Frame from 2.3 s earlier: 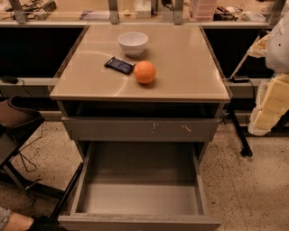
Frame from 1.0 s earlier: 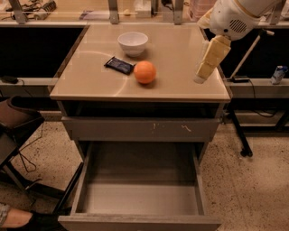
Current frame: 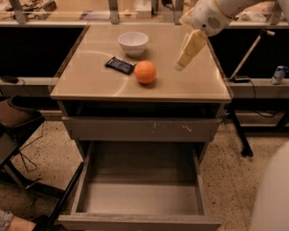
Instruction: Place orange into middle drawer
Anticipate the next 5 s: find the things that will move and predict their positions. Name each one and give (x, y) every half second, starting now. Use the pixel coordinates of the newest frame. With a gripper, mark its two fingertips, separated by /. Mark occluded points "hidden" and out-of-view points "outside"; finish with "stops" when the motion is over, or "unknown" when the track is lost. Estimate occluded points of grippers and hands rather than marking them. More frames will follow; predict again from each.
orange: (145, 72) (145, 72) (145, 72) (145, 72) (145, 72) (145, 72) (146, 73) (146, 74) (147, 76) (151, 69) (156, 79)
robot gripper: (177, 68)/(180, 22) (161, 62)/(166, 22) (149, 65)/(155, 24) (147, 70)/(152, 31) (140, 82)/(142, 48) (136, 88)/(137, 56) (135, 88)/(135, 61) (135, 85)/(134, 64) (135, 82)/(134, 67) (133, 74)/(137, 56) (137, 84)/(142, 64)

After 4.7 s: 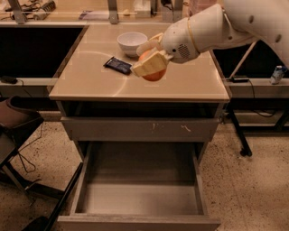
orange: (152, 66) (159, 85) (164, 104) (170, 123) (174, 151) (175, 170) (172, 173) (163, 180) (155, 187) stops
robot gripper: (133, 71)/(138, 52) (139, 90)/(145, 70) (145, 109)/(152, 89) (151, 128)/(158, 108) (158, 155)/(164, 138) (160, 172)/(166, 157) (157, 175)/(163, 160) (150, 184)/(155, 169) (144, 192)/(147, 178) stops

